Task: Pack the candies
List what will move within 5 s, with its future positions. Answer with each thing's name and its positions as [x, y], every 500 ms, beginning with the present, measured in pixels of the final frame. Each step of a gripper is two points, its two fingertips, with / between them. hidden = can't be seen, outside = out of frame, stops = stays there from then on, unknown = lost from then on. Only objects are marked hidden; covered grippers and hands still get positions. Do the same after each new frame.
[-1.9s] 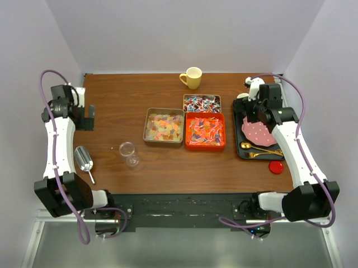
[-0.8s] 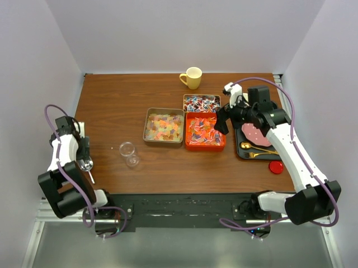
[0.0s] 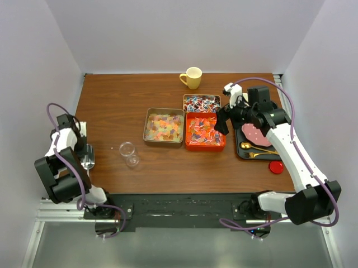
metal scoop: [87, 160] [86, 97] [115, 94] [130, 94] [132, 97] [139, 99] [153, 112] [161, 125] [161, 127] [160, 127] [163, 115]
robot's left gripper: [81, 160]/[81, 160] [81, 97]/[81, 97] [123, 91]/[123, 91] [129, 98]/[129, 98] [131, 100]/[131, 100] [131, 102]/[134, 99] [137, 111]/[142, 117] [145, 117]/[145, 120] [151, 122]/[151, 124] [153, 122]/[153, 122] [155, 112]/[155, 112]
robot's right gripper: [215, 128]/[229, 117] [210, 113]/[225, 98] [171, 114]/[181, 97] [139, 115]/[150, 102] [135, 115]/[144, 107] [142, 112]/[143, 111] [172, 113]/[172, 113] [175, 131]/[175, 131] [172, 134]/[172, 133] [172, 135]/[173, 131] [178, 126]/[181, 113]

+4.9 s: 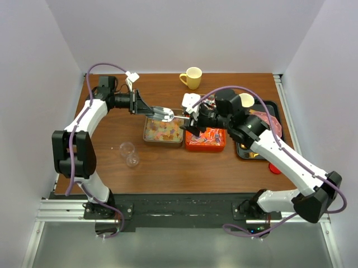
metal scoop: [163, 114] [163, 115] [163, 115] [163, 116] [163, 117] [166, 116] [188, 116] [211, 119] [214, 121] [211, 122] [210, 125]
robot's left gripper: [154, 112]/[154, 112] [154, 113]/[154, 113] [154, 114]/[154, 114] [155, 114]/[155, 114] [155, 115]/[155, 115] [155, 116]/[156, 116] [145, 113]/[153, 115] [143, 115]/[151, 118] [143, 119]/[151, 122] stops
robot's right gripper: [180, 126]/[183, 114] [175, 126]/[177, 115] [176, 122]/[178, 115] [176, 123]/[177, 118] [174, 122]/[176, 116] [175, 122]/[175, 122] [200, 109]/[201, 108] [227, 118]/[226, 118] [230, 112]/[229, 111] [225, 114]/[224, 113] [224, 117]/[223, 116]

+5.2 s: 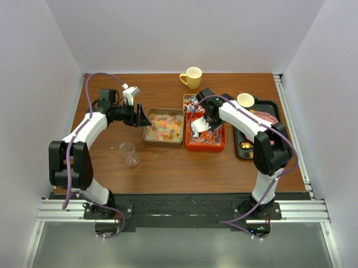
metal scoop: [210, 127] [207, 131] [202, 135] [197, 139] [195, 139] [196, 138] [194, 125] [185, 106] [168, 118] [168, 119] [167, 124]
clear jar: [129, 154] [129, 154] [129, 154] [129, 154] [129, 154] [129, 154] [129, 154] [129, 154] [130, 154] [135, 153] [144, 153]
robot's left gripper: [143, 122]/[151, 124] [143, 121]/[151, 123] [143, 121]/[150, 123] [142, 121]/[150, 123] [142, 120]/[150, 122] [141, 114]/[148, 117] [134, 114]/[141, 116] [105, 113]/[117, 115] [108, 147]/[112, 153] [127, 153]/[128, 160] [138, 151]/[139, 158]
robot's right gripper: [223, 118]/[223, 118] [220, 120]/[219, 119] [212, 128]/[211, 127] [207, 136]/[206, 135] [206, 139]/[206, 138] [208, 141]/[207, 140] [211, 138]/[211, 137] [196, 110]/[196, 109] [184, 121]/[184, 120] [186, 122]/[185, 121] [185, 124]/[185, 123]

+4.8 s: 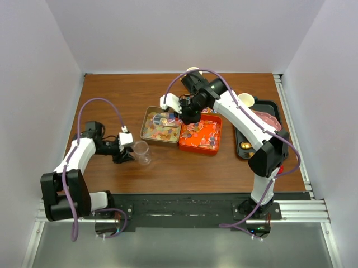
metal scoop: [168, 119] [166, 130] [159, 135] [156, 137] [156, 140] [156, 140] [155, 137] [153, 131] [165, 133] [205, 124] [205, 123]
clear jar: [142, 152] [146, 153] [147, 153] [147, 153] [147, 153] [150, 153] stops
robot's left gripper: [134, 152]/[135, 158] [127, 144]/[131, 152] [110, 132]/[120, 135] [109, 130]/[120, 133] [109, 131]/[120, 133] [109, 131]/[120, 133] [128, 132]/[128, 132] [141, 134]/[141, 134] [141, 131]/[142, 132] [135, 125]/[143, 132] [135, 125]/[143, 131]
robot's right gripper: [185, 123]/[185, 122] [183, 125]/[183, 124] [176, 127]/[175, 126] [173, 125]/[172, 124] [172, 128]/[171, 127] [172, 127]/[172, 126] [170, 122]/[169, 121] [170, 123]/[169, 122] [181, 123]/[181, 122] [220, 117]/[220, 116] [225, 111]/[224, 110]

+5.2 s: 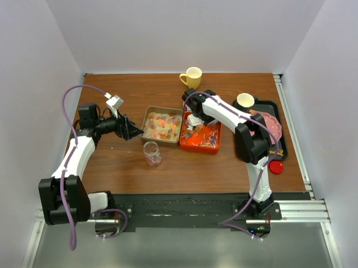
metal scoop: [205, 122] [200, 127] [196, 134] [192, 139] [190, 143] [190, 145] [192, 143] [195, 139] [188, 132] [174, 130] [165, 138]
red tin of lollipops: [201, 133] [201, 132] [201, 132] [200, 135] [198, 140] stops
robot's left gripper: [135, 124]/[143, 131] [135, 125]/[143, 131] [135, 125]/[143, 131] [134, 125]/[142, 131] [133, 126]/[142, 131] [132, 125]/[141, 130] [128, 124]/[137, 128] [125, 122]/[134, 126] [120, 121]/[132, 125] [109, 119]/[124, 122] [106, 120]/[122, 123]
robot's right gripper: [225, 111]/[225, 110] [214, 114]/[213, 114] [212, 123]/[211, 122] [205, 128]/[204, 127] [202, 137]/[201, 137] [202, 144]/[202, 144] [204, 144]/[204, 144] [206, 143]/[206, 142] [205, 132]/[205, 131] [188, 129]/[188, 128] [180, 130]/[179, 129]

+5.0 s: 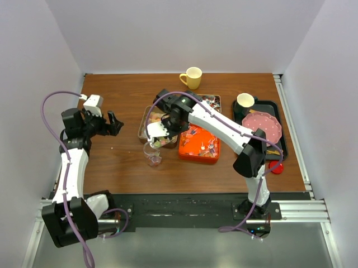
metal scoop: [164, 138] [162, 140] [159, 142] [159, 136] [170, 119] [180, 110] [180, 113] [178, 116] [174, 120] [168, 123] [166, 123]
gold tin of gummy candies: [160, 126] [160, 126] [160, 126] [160, 126] [160, 126] [162, 128] [167, 132] [169, 134] stops
red tin of lollipops: [200, 141] [200, 142] [200, 142] [200, 142] [200, 142] [202, 142] [208, 142] stops
robot's left gripper: [106, 120]/[122, 123] [106, 121]/[122, 124] [105, 121]/[121, 123] [107, 121]/[123, 123] [128, 118]/[140, 120] [143, 125]/[150, 127] [149, 140]/[154, 141] [143, 131]/[153, 134] [151, 120]/[155, 121] [159, 121]/[160, 121] [160, 121]/[160, 121]
robot's right gripper: [180, 130]/[179, 129] [178, 128]/[177, 127] [177, 126]/[176, 126] [176, 125]/[176, 124] [197, 105]/[197, 103] [202, 109]/[203, 108] [198, 115]/[198, 114] [198, 120]/[199, 119] [192, 121]/[192, 120] [183, 123]/[183, 122] [180, 127]/[180, 119]

